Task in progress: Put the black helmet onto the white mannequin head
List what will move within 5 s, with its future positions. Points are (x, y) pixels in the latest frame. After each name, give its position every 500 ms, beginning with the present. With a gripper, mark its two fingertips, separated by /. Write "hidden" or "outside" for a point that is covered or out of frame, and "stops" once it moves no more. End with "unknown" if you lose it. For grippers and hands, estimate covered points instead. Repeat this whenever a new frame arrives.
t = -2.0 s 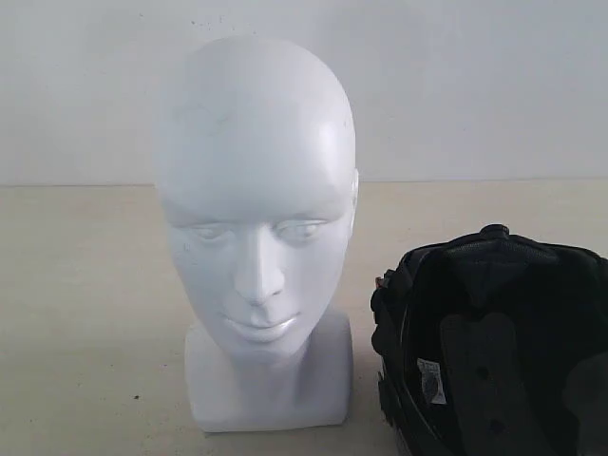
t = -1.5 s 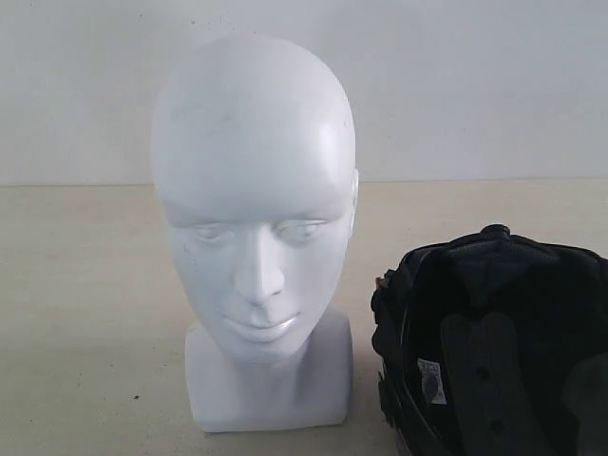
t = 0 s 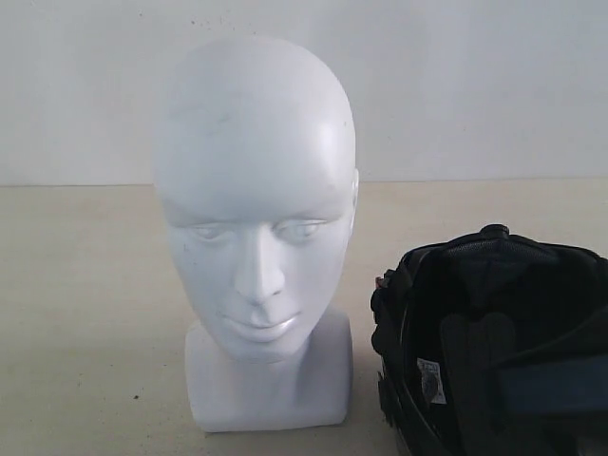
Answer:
black helmet with tinted visor: (508, 356) (508, 356) (508, 356) (508, 356) (508, 356) (508, 356) (524, 364) (541, 342) (578, 216) (589, 90) hidden
right gripper: outside (355, 448)/(427, 454) (353, 454)/(372, 423) (333, 451)/(371, 410) (329, 440)/(366, 397) (327, 439)/(363, 397) (343, 400)/(399, 367) (423, 302)/(475, 290) outside outside outside

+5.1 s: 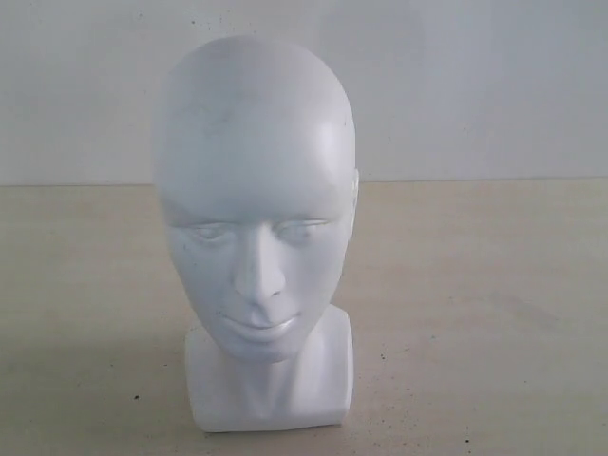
black helmet with tinted visor: hidden hidden (71, 5) (67, 15) (67, 21) (71, 29) (71, 35) (72, 47) (76, 63) (76, 67) (78, 70)

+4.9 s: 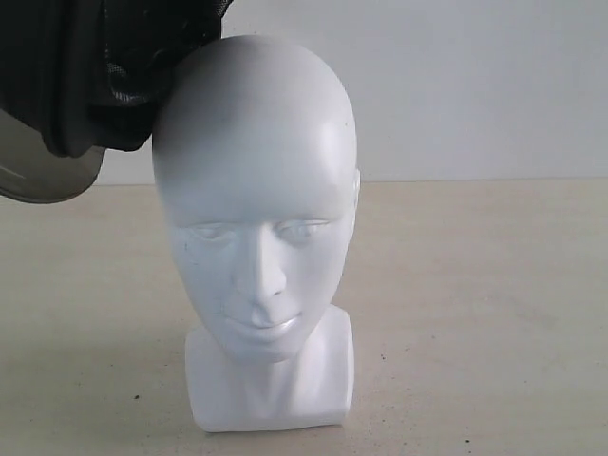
black helmet with tinted visor: (78, 68) (81, 74) (87, 81) (117, 88) (138, 104) (155, 128) (172, 152) (176, 157) stops

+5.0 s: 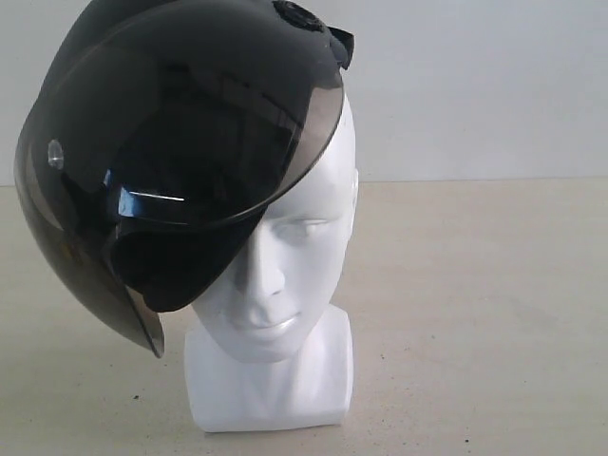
left gripper: outside outside (43, 182)/(55, 228) (54, 183)/(64, 223) (72, 185)/(78, 215) (80, 180)/(84, 206) (84, 176)/(88, 199) (89, 183)/(93, 203) (106, 217)/(110, 233) (114, 214)/(116, 230) (114, 211)/(116, 226)
right gripper: outside outside outside outside outside outside (421, 7)/(435, 21) (378, 32)/(393, 63) (331, 7)/(346, 39) (351, 0)/(367, 16) (353, 0)/(369, 9)

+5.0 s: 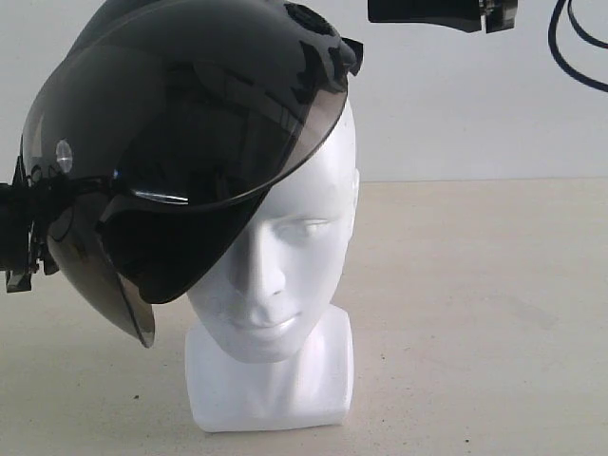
black helmet with tinted visor: (181, 147) (181, 147) (185, 147) (215, 155) (250, 166) (249, 167) (249, 167) (249, 167) (250, 166) (255, 165) (248, 165)
left gripper: (114, 211)/(116, 226) (116, 200)/(117, 213) (111, 180)/(112, 194) (102, 148)/(104, 163) (95, 144)/(96, 160) (94, 184)/(93, 199) (108, 203)/(107, 216) (134, 182)/(134, 195) (119, 141)/(120, 155) (118, 143)/(118, 157) (99, 185)/(97, 199)
right gripper: (353, 0)/(369, 9) (354, 0)/(369, 2) (355, 0)/(369, 0) (357, 0)/(371, 1) (358, 0)/(373, 3) (360, 0)/(377, 9) (360, 0)/(378, 13) (359, 1)/(378, 17) (365, 5)/(390, 32) (372, 11)/(399, 37) (391, 52)/(422, 73)

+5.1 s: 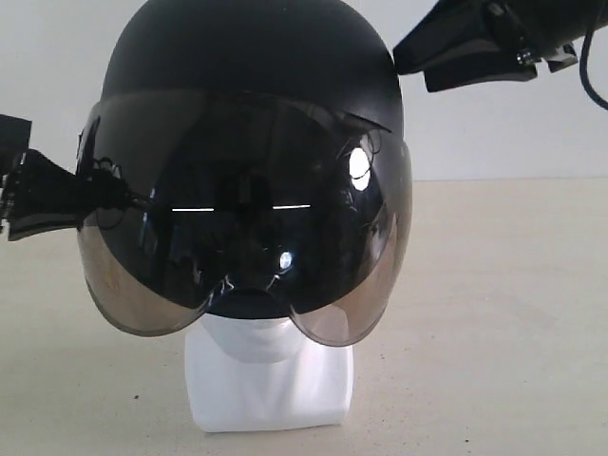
black helmet with tinted visor: (247, 165) (247, 165) (247, 165) (245, 165) (250, 167) (256, 169) (262, 175) (262, 174) (254, 177) (255, 177) (262, 176)
left gripper: (95, 193)/(93, 207) (24, 166)/(23, 185) outside (9, 14)/(10, 30) (68, 53)/(68, 72) (126, 92)/(125, 114) (126, 136)/(124, 159) (131, 202)/(127, 224) (97, 145)/(95, 169) (94, 121)/(93, 139) (116, 121)/(116, 139)
right gripper: (395, 60)/(427, 80) (497, 17)/(485, 101) (467, 0)/(404, 75) (391, 24)/(356, 98) (360, 12)/(315, 92) (328, 0)/(274, 85) (268, 40)/(274, 154) (264, 180)/(266, 266) (418, 24)/(380, 116) (393, 102)/(432, 143) (385, 106)/(425, 155)

